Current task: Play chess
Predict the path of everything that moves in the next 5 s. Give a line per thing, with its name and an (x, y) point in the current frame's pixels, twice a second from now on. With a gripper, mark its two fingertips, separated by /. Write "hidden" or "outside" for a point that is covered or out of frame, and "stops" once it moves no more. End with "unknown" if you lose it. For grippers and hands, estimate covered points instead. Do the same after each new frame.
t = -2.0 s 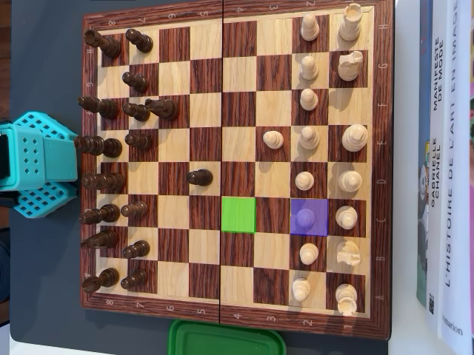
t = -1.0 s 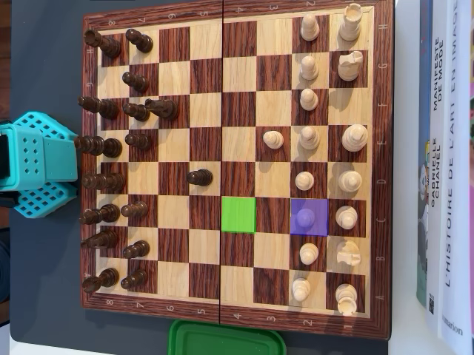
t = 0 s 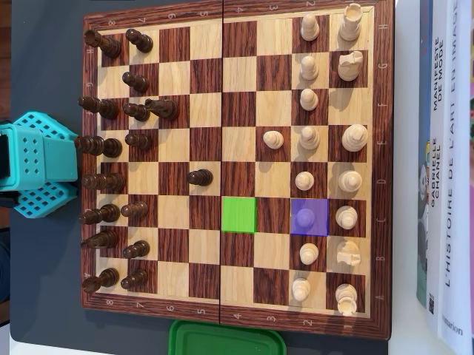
gripper: outside outside outside outside (202, 103)/(202, 117) (210, 154)/(211, 167) (228, 174)/(229, 187) (269, 179)/(270, 192) (270, 189)/(271, 201) (285, 191)/(286, 203) (298, 192)/(299, 205)

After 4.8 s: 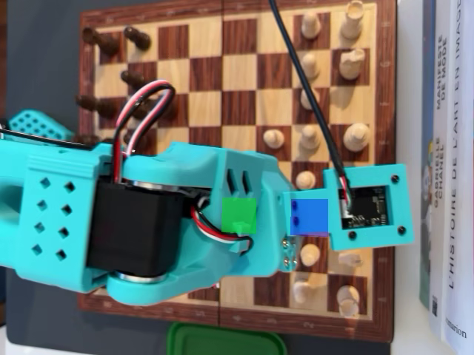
gripper: (293, 192)/(294, 204) (297, 196)/(298, 208) (298, 195)/(299, 213) (298, 195)/(299, 213) (307, 197)/(308, 214) (306, 196)/(307, 214) (306, 195)/(307, 212) (304, 194)/(305, 212) (304, 194)/(305, 204) (303, 194)/(304, 200) (288, 189)/(289, 195)

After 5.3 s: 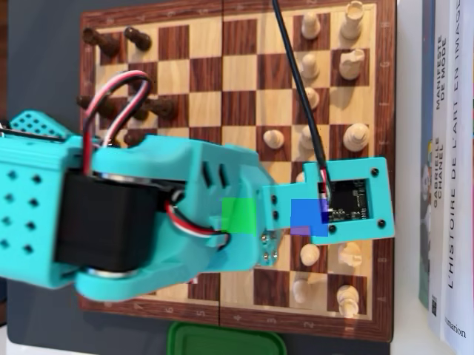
gripper: (275, 187)/(276, 193) (240, 184)/(240, 190) (227, 193)/(227, 199) (222, 192)/(222, 198) (229, 193)/(230, 199) (229, 193)/(230, 199) (230, 195)/(230, 200) (230, 193)/(231, 202) (229, 192)/(230, 205) (234, 194)/(235, 208) (225, 190)/(226, 205)

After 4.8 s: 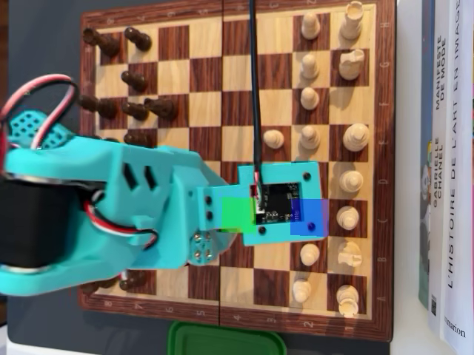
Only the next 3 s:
gripper: (227, 189)/(228, 202) (201, 190)/(200, 208) (107, 124)/(99, 160) outside outside outside outside

